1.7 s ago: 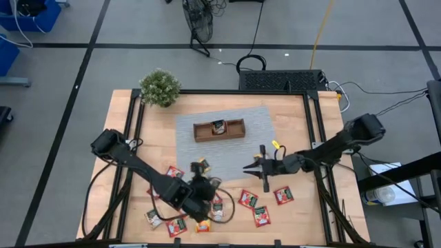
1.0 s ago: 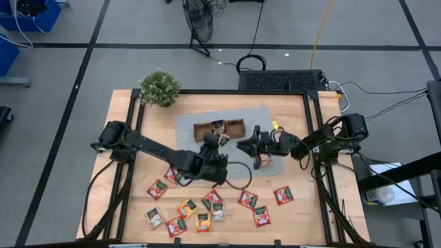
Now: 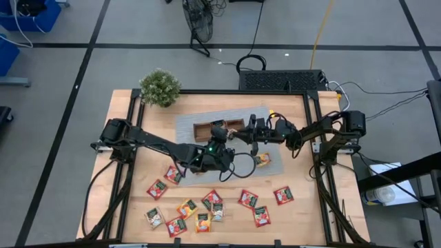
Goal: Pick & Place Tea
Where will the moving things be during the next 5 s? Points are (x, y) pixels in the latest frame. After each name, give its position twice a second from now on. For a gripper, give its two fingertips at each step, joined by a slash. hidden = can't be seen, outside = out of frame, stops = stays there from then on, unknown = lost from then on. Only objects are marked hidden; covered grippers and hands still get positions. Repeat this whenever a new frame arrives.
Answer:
beige tea bag: (231, 134) (239, 136) (244, 137) hidden hidden hidden hidden hidden (225, 127) stops
robot's left gripper: (228, 130)/(228, 131) (222, 141)/(222, 143) (227, 149)/(227, 151) (243, 163)/(242, 165) (249, 158)/(249, 160) (249, 154)/(247, 163) (248, 155)/(247, 160) (242, 151)/(242, 151) (224, 127)/(224, 127) stops
robot's right gripper: (232, 132)/(232, 131) (236, 124)/(236, 124) (250, 143)/(250, 143) (254, 159)/(254, 159) (250, 160)/(250, 160) (249, 160)/(249, 160) (247, 160)/(247, 160) (247, 159)/(247, 159) (247, 159)/(247, 159) (243, 156)/(243, 156) (243, 156)/(243, 156)

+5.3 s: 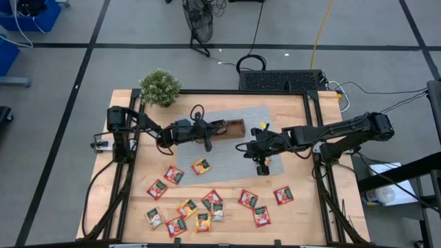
robot's left gripper: (221, 128)/(221, 128) (219, 123)/(222, 130) (214, 116)/(217, 127) (204, 115)/(206, 126) stops
robot's right gripper: (243, 157)/(243, 157) (243, 156)/(243, 156) (230, 144)/(230, 144) (222, 140)/(222, 140) (219, 132)/(219, 132) (218, 128)/(218, 128) (220, 131)/(220, 131) (222, 133)/(222, 133) (219, 129)/(219, 129) (216, 131)/(216, 131) (229, 150)/(229, 150)

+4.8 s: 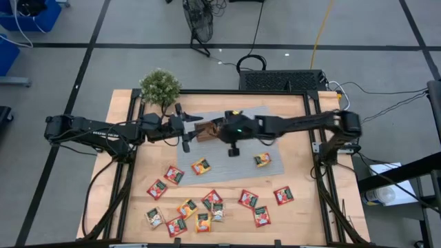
beige tea bag: (154, 218) (154, 218) (154, 218) (154, 218) hidden hidden hidden hidden hidden (203, 145) (207, 142)
robot's left gripper: (205, 118)/(207, 128) (205, 119)/(207, 128) (206, 129)/(207, 139) (188, 192)/(188, 199) (164, 220)/(165, 222) (153, 220)/(158, 228) (150, 223)/(155, 231) (150, 226)/(153, 230) (154, 214)/(154, 214) (193, 158)/(193, 158) (212, 135)/(212, 135)
robot's right gripper: (218, 136)/(218, 136) (244, 164)/(243, 162) (245, 188)/(241, 179) (247, 193)/(243, 186) (246, 193)/(242, 186) (246, 193)/(242, 186) (246, 193)/(242, 186) (246, 193)/(242, 186) (246, 192)/(242, 186) (233, 164)/(232, 157) (232, 136)/(231, 130)

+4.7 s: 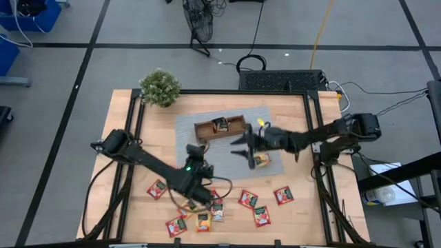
beige tea bag: (203, 145) (209, 140) (216, 134) (220, 129) (220, 126) stops
robot's left gripper: (204, 145)/(204, 145) (215, 131)/(214, 131) (221, 137)/(221, 138) (221, 138)/(221, 138) (221, 138)/(221, 138) (221, 145)/(222, 149) (206, 139)/(207, 142) (199, 132)/(200, 136) stops
robot's right gripper: (229, 150)/(229, 144) (232, 135)/(231, 129) (226, 137)/(224, 131) (223, 136)/(222, 130) (223, 134)/(222, 132) (223, 118)/(223, 118) (222, 127)/(222, 127) (220, 127)/(220, 127) (217, 124)/(217, 124) (218, 125)/(218, 125) (223, 127)/(223, 127)

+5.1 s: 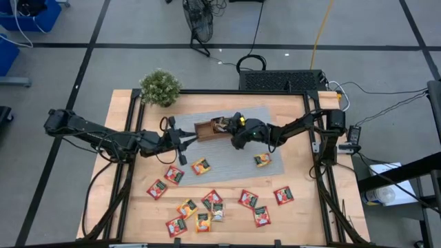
robot's right gripper: (223, 128)/(223, 128) (222, 131)/(222, 131) (224, 129)/(223, 126) (219, 126)/(220, 120) (214, 133)/(214, 133) (216, 131)/(216, 131) (219, 131)/(219, 131) (221, 132)/(221, 132) (218, 132)/(218, 132) (217, 134)/(217, 134) (224, 171)/(223, 169)

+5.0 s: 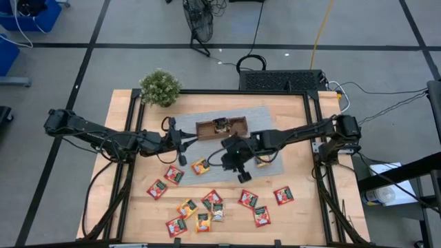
beige tea bag: (217, 211) (217, 211) (217, 211) hidden hidden hidden hidden (229, 187) (233, 170) (231, 167) (231, 164)
robot's left gripper: (200, 137)/(200, 140) (209, 181)/(208, 186) (219, 203)/(216, 214) (218, 211)/(215, 222) (217, 213)/(215, 223) (216, 213)/(215, 221) (212, 220)/(212, 220) (225, 183)/(225, 184) (228, 168)/(228, 169) (224, 163)/(224, 163) (225, 161)/(225, 161)
robot's right gripper: (224, 171)/(223, 169) (236, 167)/(235, 165) (246, 161)/(246, 158) (251, 162)/(251, 159) (251, 162)/(251, 160) (251, 162)/(251, 160) (251, 162)/(251, 160) (242, 156)/(242, 153) (240, 163)/(238, 156) (242, 167)/(239, 159) (238, 163)/(237, 155)

